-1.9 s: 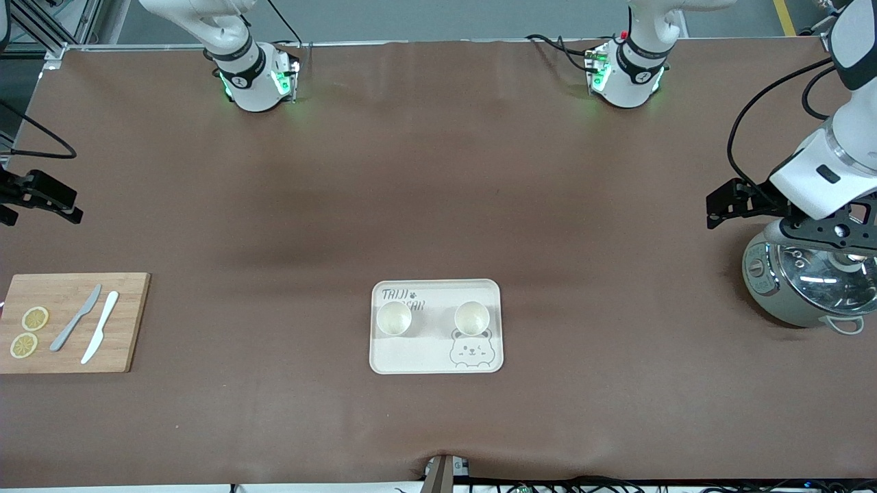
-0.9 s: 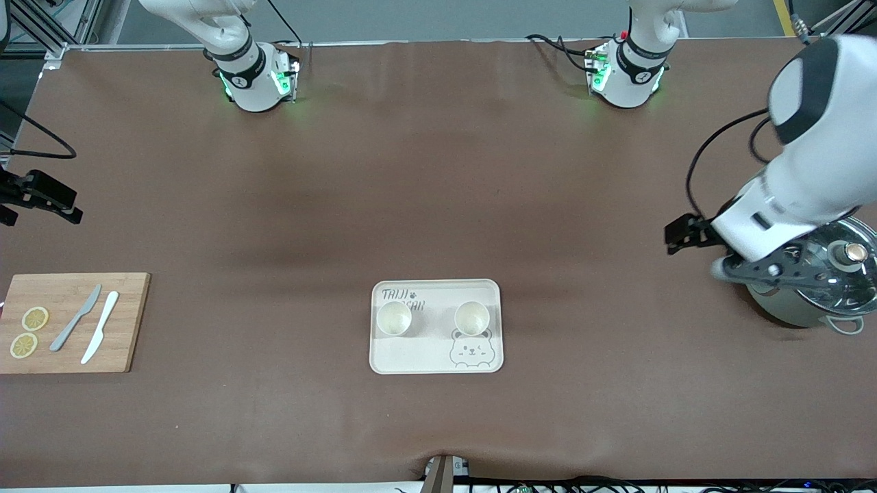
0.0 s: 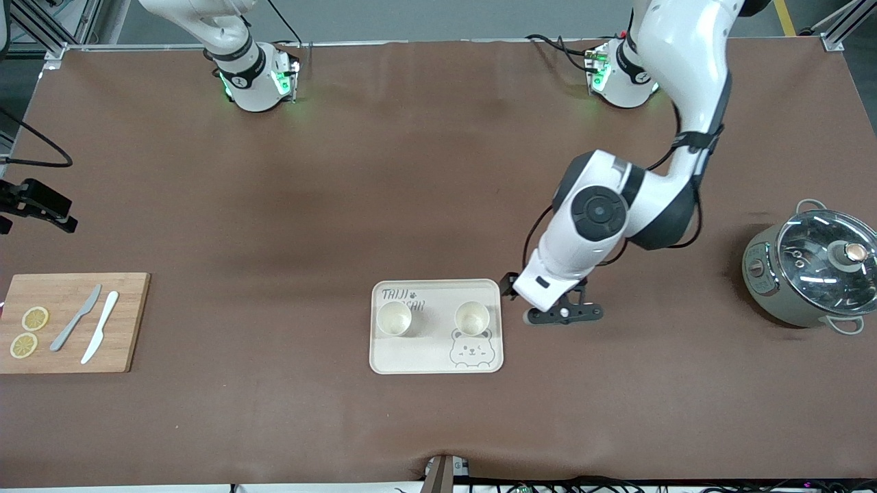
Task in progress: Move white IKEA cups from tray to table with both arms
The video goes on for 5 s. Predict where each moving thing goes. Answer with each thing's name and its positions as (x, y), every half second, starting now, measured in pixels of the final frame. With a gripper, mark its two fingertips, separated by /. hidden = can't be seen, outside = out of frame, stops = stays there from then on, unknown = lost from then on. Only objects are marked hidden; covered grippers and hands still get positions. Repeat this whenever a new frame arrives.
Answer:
white cup: (471, 319) (471, 319) (471, 319) (471, 319) (471, 319) (472, 319) (512, 299) (596, 251) (641, 219) (637, 217) (636, 228)
robot's left gripper: (512, 294)/(555, 292) (481, 306)/(520, 305) (480, 311)/(518, 310) (478, 312)/(514, 311) (492, 315)/(500, 314) (492, 316)/(496, 316) (529, 297)/(533, 297) (615, 250)/(619, 250) (668, 218)/(671, 218) (647, 218)/(650, 218) (652, 231)/(655, 231)
robot's right gripper: (18, 230)/(77, 229) (41, 241)/(99, 238) (100, 284)/(156, 279) (174, 304)/(225, 308) (226, 328)/(271, 332) (280, 334)/(320, 342) (301, 333)/(341, 340) (309, 330)/(349, 336) (329, 312)/(369, 316) (347, 304)/(385, 308) (354, 304)/(391, 308)

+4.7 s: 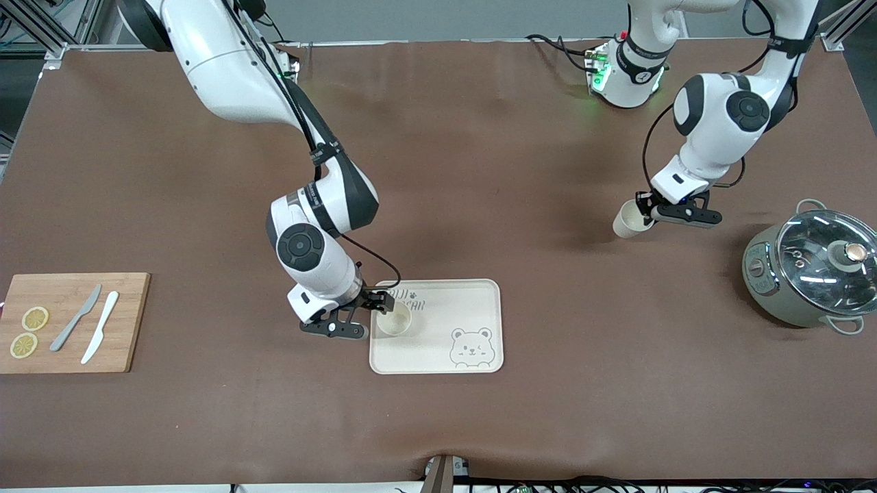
white cup: (395, 319) (395, 319) (395, 319) (395, 319) (396, 318) (400, 316) (384, 312) (326, 301) (246, 295) (220, 297) (212, 301)
robot's left gripper: (647, 223)/(650, 223) (651, 235)/(654, 236) (644, 230)/(666, 233) (665, 235)/(709, 240) (658, 301)/(705, 302) (683, 282)/(735, 282) (722, 221)/(781, 223) (739, 201)/(799, 204) (736, 196)/(794, 201) (735, 195)/(793, 204) (733, 187)/(791, 196)
robot's right gripper: (348, 304)/(386, 308) (358, 306)/(395, 309) (363, 311)/(399, 315) (364, 311)/(399, 315) (376, 313)/(393, 314) (389, 311)/(390, 311) (389, 305)/(390, 305) (321, 302)/(322, 302) (230, 300)/(231, 300) (208, 301)/(209, 300) (200, 309)/(201, 308)

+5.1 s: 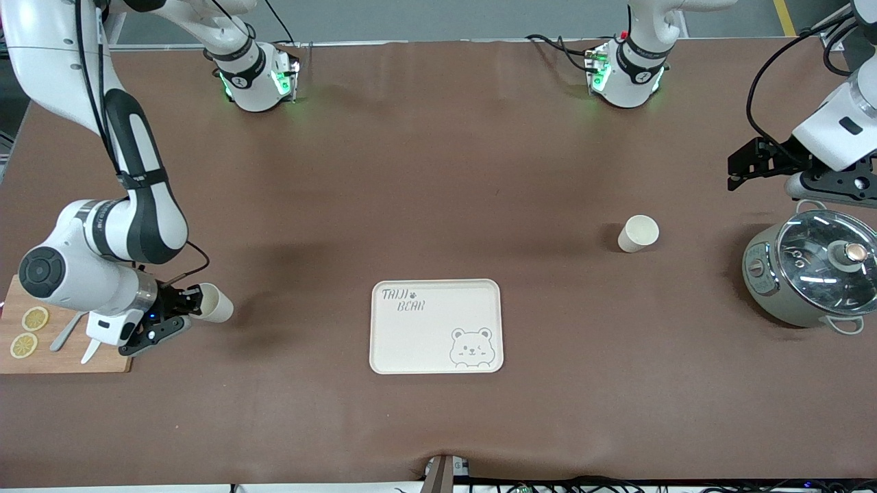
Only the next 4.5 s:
robot's right gripper: (200, 310)/(201, 310) (200, 312)/(201, 312) (206, 307)/(207, 307) (210, 305)/(211, 305) (193, 315)/(217, 301) (157, 298)/(195, 278) (75, 207)/(127, 194) (37, 142)/(96, 135) (47, 147)/(105, 141) (38, 145)/(96, 140)

